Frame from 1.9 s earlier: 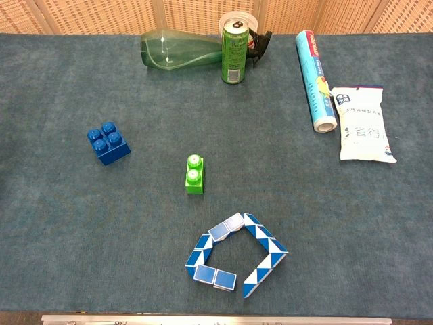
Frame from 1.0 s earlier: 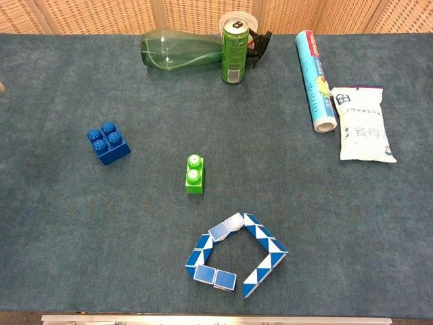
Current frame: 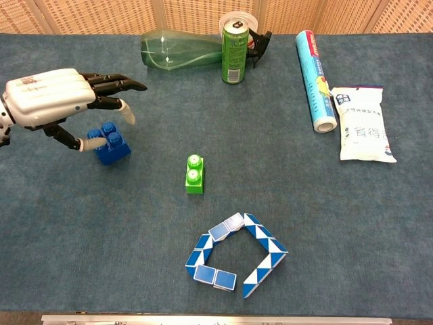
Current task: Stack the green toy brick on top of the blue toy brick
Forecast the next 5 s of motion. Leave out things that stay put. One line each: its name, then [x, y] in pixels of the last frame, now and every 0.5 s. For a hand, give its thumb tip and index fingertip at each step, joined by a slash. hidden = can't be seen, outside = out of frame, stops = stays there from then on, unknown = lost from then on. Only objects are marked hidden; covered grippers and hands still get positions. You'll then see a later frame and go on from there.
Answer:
green toy brick: [195, 175] [195, 175] [195, 175] [195, 175] [195, 175] [195, 175] [194, 175] [190, 175] [185, 176] [181, 176] [181, 178]
white five-fingered robot hand: [105, 142]/[133, 123] [121, 170]/[162, 145] [139, 169]/[181, 146] [155, 177]/[197, 159] [168, 185]/[209, 171] [172, 187]/[211, 174] [173, 186]/[208, 174] [173, 184]/[201, 173] [171, 183]/[194, 171] [169, 182]/[188, 169] [171, 186]/[188, 173]

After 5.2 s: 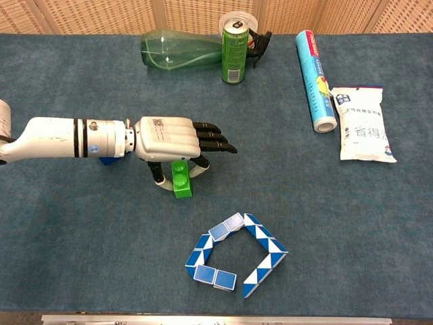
green toy brick: [181, 179] [177, 181] [175, 176] [158, 156] [138, 146] [114, 144] [97, 135] [81, 120] [68, 116] [82, 119] [87, 112]
white five-fingered robot hand: [173, 188]/[189, 175] [172, 194]/[185, 177] [170, 188]/[183, 171] [154, 169]/[165, 150] [132, 159]/[145, 139] [108, 156]/[120, 137] [92, 148]/[103, 128] [79, 132]/[85, 112] [73, 128]/[72, 106] [90, 129]/[86, 106] [97, 119]/[87, 97]

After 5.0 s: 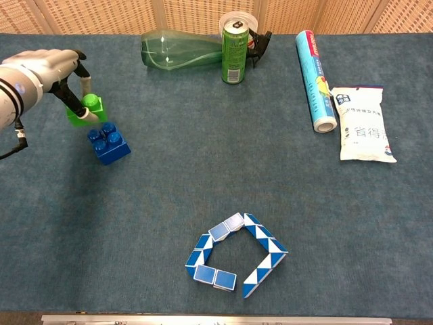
green toy brick: [87, 112] [86, 113] [90, 117] [90, 121] [92, 122] [94, 124] [95, 128] [95, 131] [95, 134] stops
white five-fingered robot hand: [97, 119]/[87, 97] [97, 119]/[83, 98] [101, 121]/[87, 101] [101, 125]/[87, 105] [103, 126]/[89, 107] [104, 128]/[91, 109] [105, 132]/[92, 112] [106, 136]/[92, 116] [106, 139]/[93, 118] [108, 141]/[94, 121] [103, 134]/[101, 114]

